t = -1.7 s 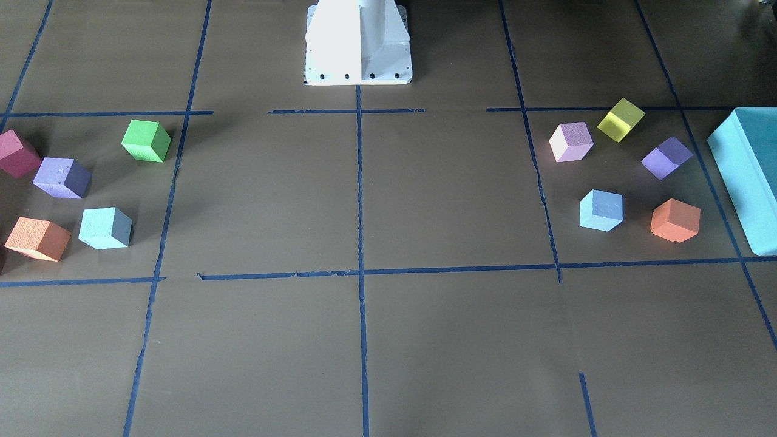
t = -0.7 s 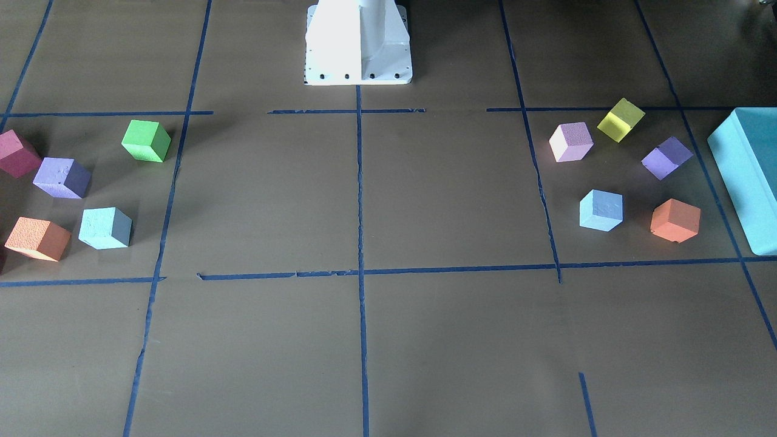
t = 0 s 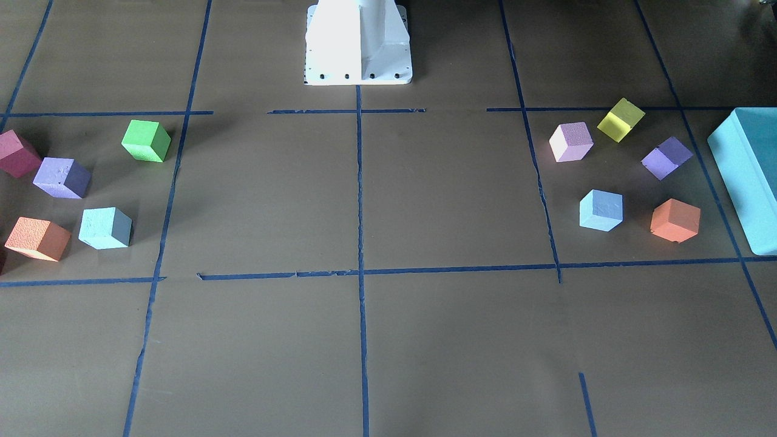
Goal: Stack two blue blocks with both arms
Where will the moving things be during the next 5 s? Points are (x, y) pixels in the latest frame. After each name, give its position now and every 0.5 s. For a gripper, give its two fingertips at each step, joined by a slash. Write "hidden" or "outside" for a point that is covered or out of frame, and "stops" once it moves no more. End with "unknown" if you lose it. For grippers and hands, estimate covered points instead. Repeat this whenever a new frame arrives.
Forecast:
light blue block: (106, 228) (106, 228) (106, 228) (106, 228) (106, 228) (106, 228) (106, 228) (107, 228) (181, 223) (276, 216) (339, 216)
robot's right gripper: outside outside (20, 192)/outside (83, 202)/(32, 207) (111, 214)/(61, 220) (125, 219)/(77, 225) (126, 221)/(80, 226) (122, 221)/(93, 225) (171, 216)/(141, 221) (298, 206)/(269, 208) (369, 212)/(344, 211)

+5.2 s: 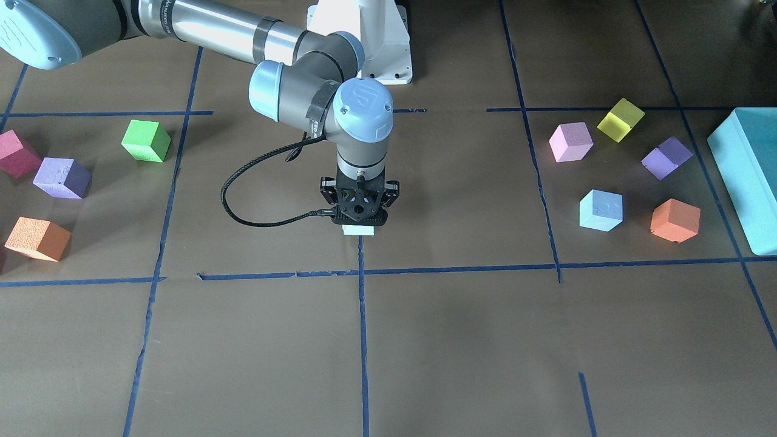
light blue block: (601, 210) (601, 210) (601, 210) (601, 210) (601, 210) (601, 210) (601, 210) (602, 211) (603, 212) (598, 207) (582, 194)
robot's left gripper: outside outside outside outside outside/(755, 144) (711, 174)/(660, 158) (653, 213)/(608, 199) (634, 218)/(592, 206) (626, 217)/(586, 205) (617, 215)/(589, 207) (610, 199)/(584, 192)
robot's right gripper: (372, 212)/(347, 211) (375, 210)/(350, 208) (387, 209)/(344, 207) (393, 203)/(346, 200) (346, 169)/(290, 165) (183, 159)/(116, 162) (44, 160)/outside outside outside outside outside

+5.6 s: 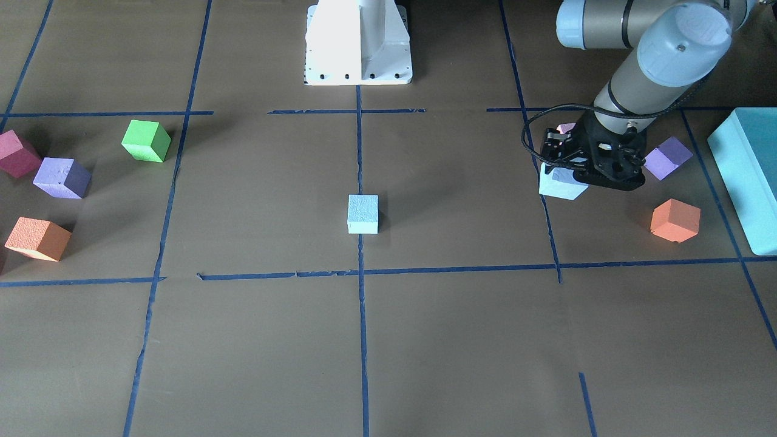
light blue block: (563, 178) (508, 182) (452, 186) (397, 190) (376, 193) (363, 196) stops
robot's left gripper: (578, 177)/(548, 171) (541, 179)/(509, 175) (470, 181)/(439, 178) (410, 187)/(380, 184) (379, 188)/(350, 187) (378, 193)/(349, 192) (377, 198)/(348, 197) (376, 197)/(348, 196) (375, 197)/(347, 196) (385, 198)/(339, 196) (382, 187)/(334, 184)

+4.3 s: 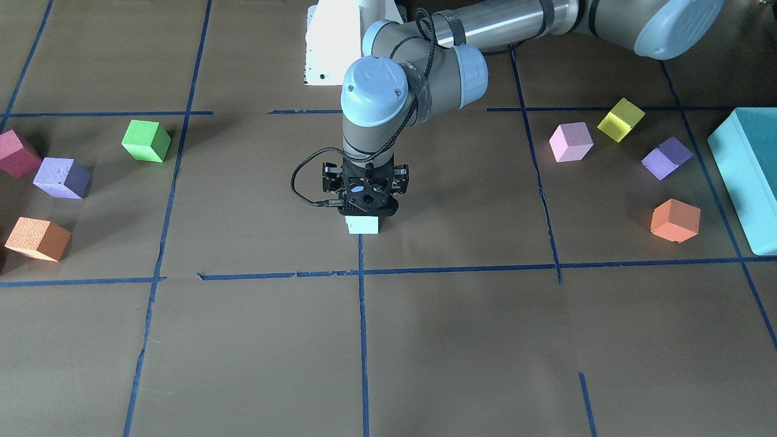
robot's left gripper: (381, 198)/(343, 197) (383, 195)/(336, 193) (409, 157)/(358, 154) (517, 147)/(464, 140) (664, 167)/(606, 158) outside/(745, 159) outside outside outside outside outside

